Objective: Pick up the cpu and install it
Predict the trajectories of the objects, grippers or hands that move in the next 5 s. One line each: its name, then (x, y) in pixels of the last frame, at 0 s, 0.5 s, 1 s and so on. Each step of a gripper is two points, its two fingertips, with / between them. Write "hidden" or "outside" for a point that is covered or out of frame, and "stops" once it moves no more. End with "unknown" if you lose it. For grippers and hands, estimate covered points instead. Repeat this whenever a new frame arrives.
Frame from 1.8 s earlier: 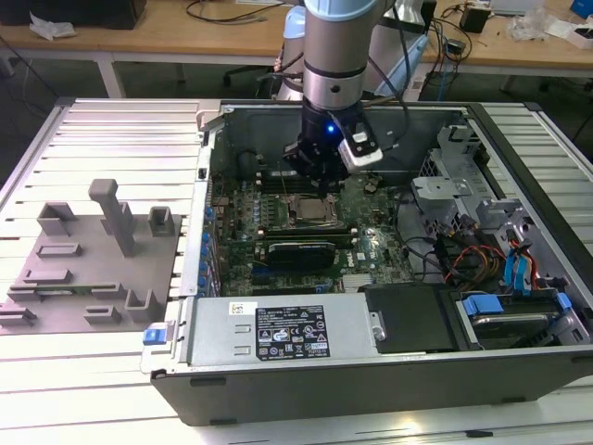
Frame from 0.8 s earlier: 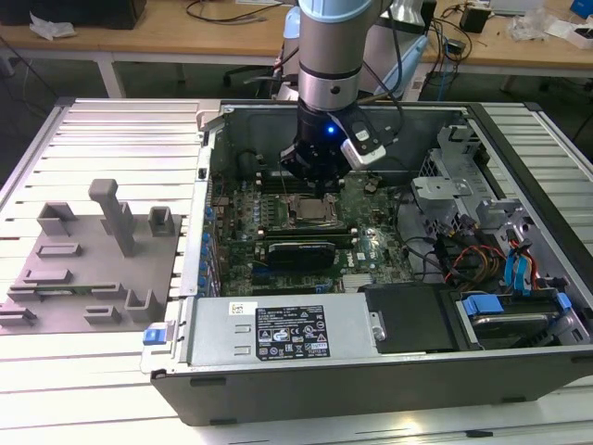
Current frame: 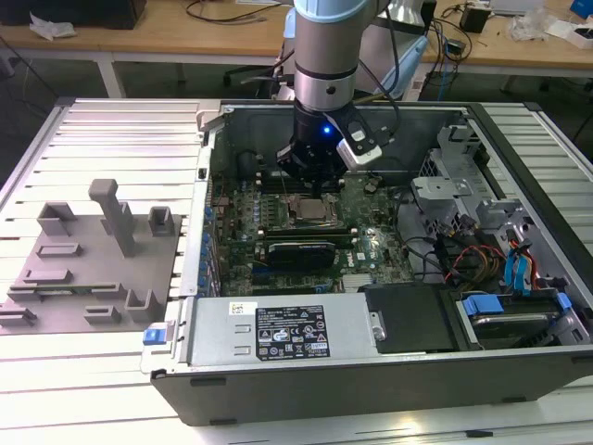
gripper: (314, 197)/(314, 197) (308, 198)/(308, 198) (304, 202)/(303, 202) (297, 205)/(297, 205) (295, 207)/(295, 207) (295, 208)/(294, 208) (293, 209)/(293, 209) (293, 211)/(293, 211) stops

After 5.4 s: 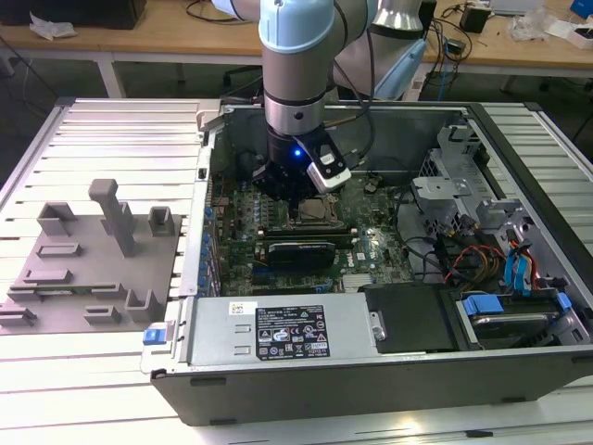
gripper: (293, 214)/(293, 214) (293, 214)/(293, 214) (293, 213)/(293, 213) (293, 212)/(293, 212) (293, 211)/(293, 211) (293, 209)/(293, 209) (294, 202)/(294, 202) (295, 200)/(295, 200) (305, 201)/(305, 201) (312, 200)/(312, 200) (313, 200)/(313, 200)

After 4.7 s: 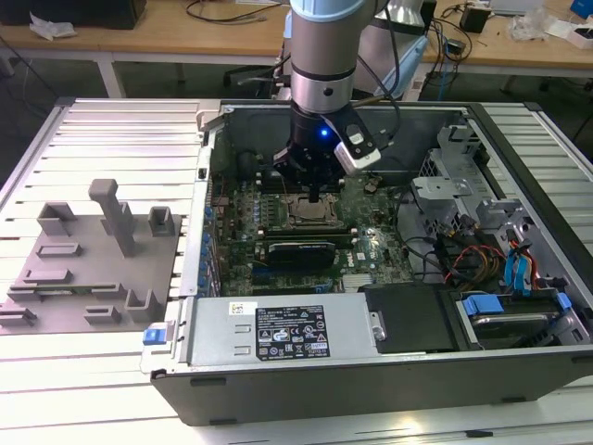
gripper: (313, 200)/(313, 200) (313, 200)/(313, 200) (313, 199)/(313, 199) (313, 199)/(313, 199) (313, 199)/(313, 199) (313, 198)/(313, 198) (314, 195)/(313, 195) (314, 194)/(314, 194) (314, 194)/(313, 194) (309, 194)/(309, 194) (303, 194)/(302, 194)

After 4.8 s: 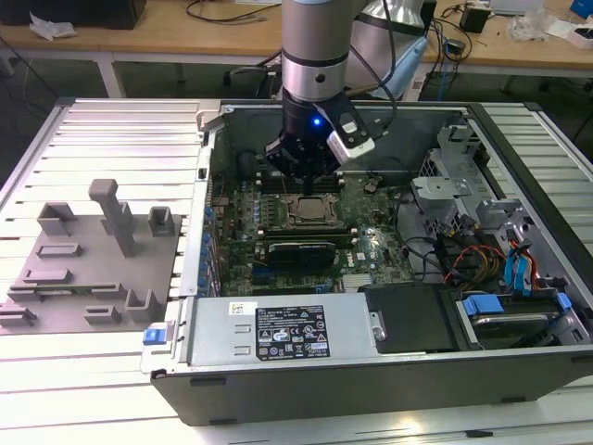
gripper: (306, 194)/(306, 194) (295, 194)/(295, 194) (287, 193)/(287, 193) (278, 193)/(278, 193) (272, 193)/(272, 193) (271, 191)/(271, 191) (272, 187)/(271, 187) (272, 184)/(272, 184) (272, 177)/(271, 177) (272, 172)/(271, 172) (272, 169)/(271, 169)

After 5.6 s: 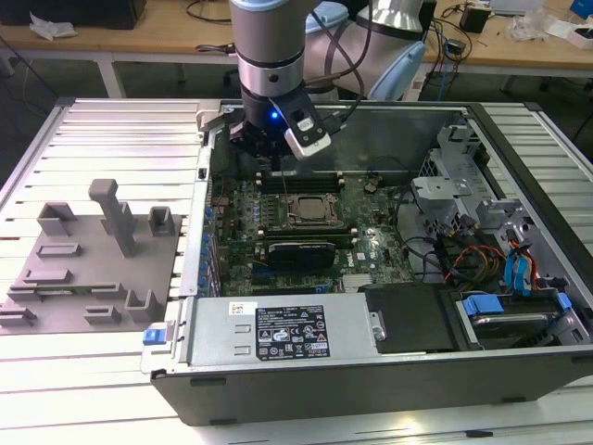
thin metal CPU socket lever: (284, 184) (286, 183) (289, 182) (294, 183) (298, 185) (303, 186) stops
gripper: (276, 169)/(276, 169) (281, 169)/(281, 169) (285, 169)/(284, 169) (292, 169)/(291, 169) (293, 169)/(292, 169) (299, 173)/(298, 173) (304, 178)/(304, 178) (305, 181)/(304, 181) stops

